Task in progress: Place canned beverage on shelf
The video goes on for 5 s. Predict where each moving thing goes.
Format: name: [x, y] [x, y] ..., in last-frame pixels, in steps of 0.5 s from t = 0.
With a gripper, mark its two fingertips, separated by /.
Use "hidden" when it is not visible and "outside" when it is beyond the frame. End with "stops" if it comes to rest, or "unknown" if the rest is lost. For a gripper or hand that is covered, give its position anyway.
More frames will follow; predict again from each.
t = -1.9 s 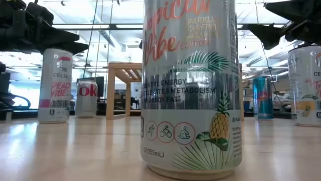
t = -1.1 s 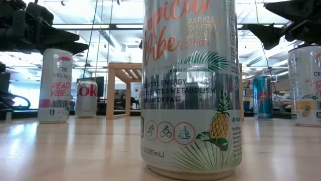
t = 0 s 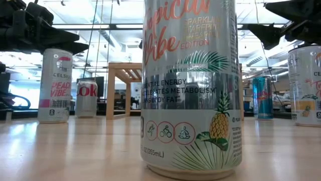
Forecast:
robot's left gripper: [89, 47]/[79, 39] [89, 47]/[79, 39] [89, 46]/[80, 36] [88, 45]/[77, 36] [88, 46]/[77, 36] [88, 46]/[77, 37] [88, 45]/[76, 38] [88, 42]/[76, 34] [87, 43]/[75, 33] [84, 41]/[74, 29] [84, 14]/outside

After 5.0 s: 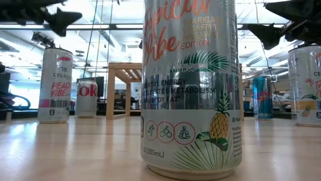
robot's left gripper: [84, 14]/outside [93, 16]/[91, 7] [94, 52]/[98, 50] [92, 68]/[98, 67] [91, 81]/[97, 81] [89, 86]/[95, 85] [92, 86]/[98, 84] stops

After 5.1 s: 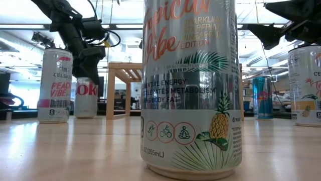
silver Diet Coke can: [86, 98] [81, 98] [77, 98] [77, 98] [75, 96] [80, 94] [78, 95] [76, 95] [76, 95] [76, 94] [79, 88]
robot's left gripper: [91, 87]/[97, 83] [89, 88]/[90, 85] [86, 88]/[82, 86] [86, 88]/[82, 87] [88, 83]/[84, 81] [89, 82]/[85, 80] [85, 83]/[81, 82] [83, 83]/[79, 82] [83, 83]/[80, 82] [83, 83]/[79, 82] [85, 73]/[81, 71]

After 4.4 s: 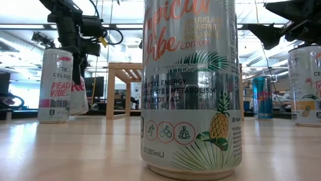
silver Diet Coke can: [76, 95] [78, 89] [80, 83] [81, 79] [84, 83] [83, 90] [81, 96] stops
robot's left gripper: [83, 83]/[79, 82] [83, 77]/[78, 75] [89, 68]/[85, 65] [89, 70]/[85, 67] [92, 72]/[88, 68] [89, 81]/[85, 78] [90, 88]/[87, 86] [92, 88]/[88, 86] [84, 87]/[79, 83] [87, 87]/[82, 84] [86, 88]/[82, 84]

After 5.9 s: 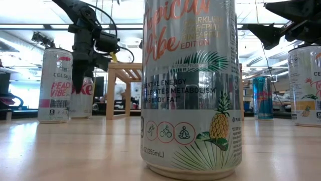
silver Diet Coke can: [81, 98] [82, 98] [82, 98] [85, 86] [91, 66] [103, 43] [120, 41] [126, 47] [129, 48] [130, 48] [131, 49]
robot's left gripper: [83, 94]/[79, 90] [90, 94]/[87, 89] [88, 94]/[84, 90] [85, 88]/[80, 84] [98, 62]/[94, 57] [107, 39]/[105, 34] [125, 41]/[125, 35] [128, 48]/[128, 42] [132, 49]/[132, 43] [133, 49]/[133, 43] [134, 49]/[134, 43]

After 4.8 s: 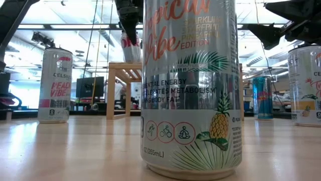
robot's left gripper: [134, 49]/[134, 43] [134, 49]/[134, 43] [134, 48]/[135, 43] [136, 48]/[137, 42] [137, 48]/[137, 42] [137, 48]/[138, 43] [138, 42]/[139, 37] [139, 24]/[139, 17] [134, 17]/[130, 5] [134, 14]/[131, 4] [137, 23]/[136, 16]

